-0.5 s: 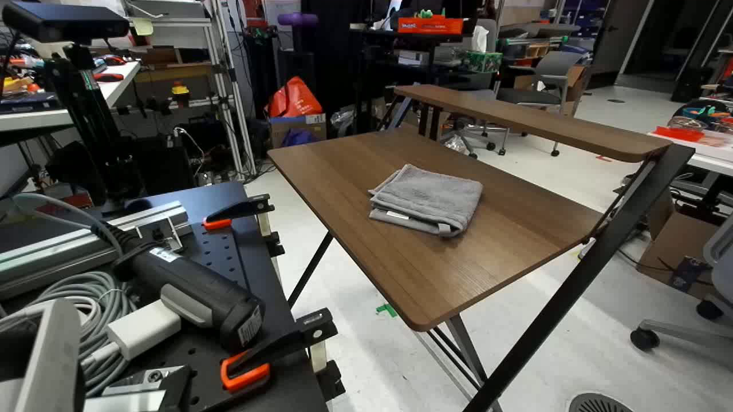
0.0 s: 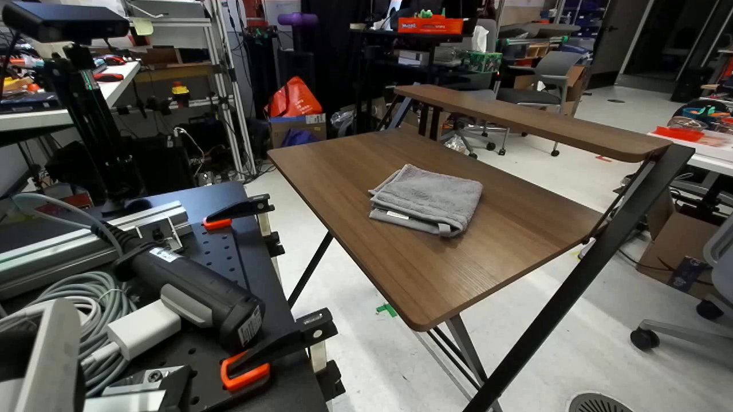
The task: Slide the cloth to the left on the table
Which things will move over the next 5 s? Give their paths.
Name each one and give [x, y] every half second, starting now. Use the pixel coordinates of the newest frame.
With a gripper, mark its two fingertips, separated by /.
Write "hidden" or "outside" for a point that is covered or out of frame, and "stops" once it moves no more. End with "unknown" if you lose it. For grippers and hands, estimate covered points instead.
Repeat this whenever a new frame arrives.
gripper: outside outside outside outside outside outside outside outside outside outside [345, 25]/[351, 29]

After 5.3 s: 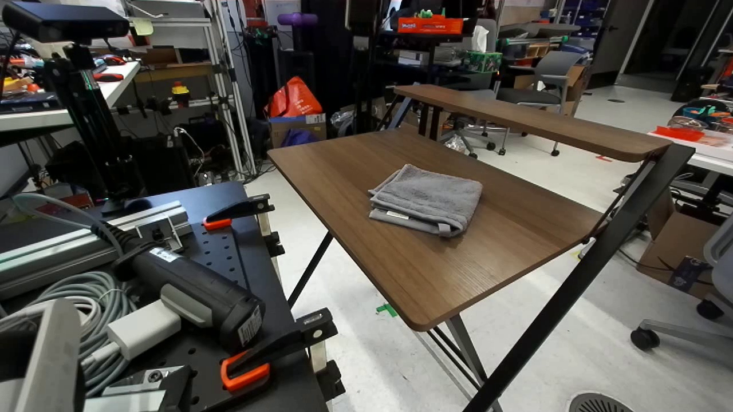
folded gray cloth: [426, 200] [426, 200] [426, 200] [426, 200] [426, 200] [426, 200] [426, 202] [417, 197] [394, 184] [366, 170] [355, 164]
gripper: [362, 70]/[368, 68] [364, 71]/[369, 69] [359, 97]/[363, 91] [377, 134]/[379, 124] [409, 161]/[412, 149] [417, 183]/[424, 171] [412, 190]/[420, 179] [403, 195]/[411, 184] [379, 182]/[384, 172] [354, 171]/[354, 162] [345, 161]/[341, 154]

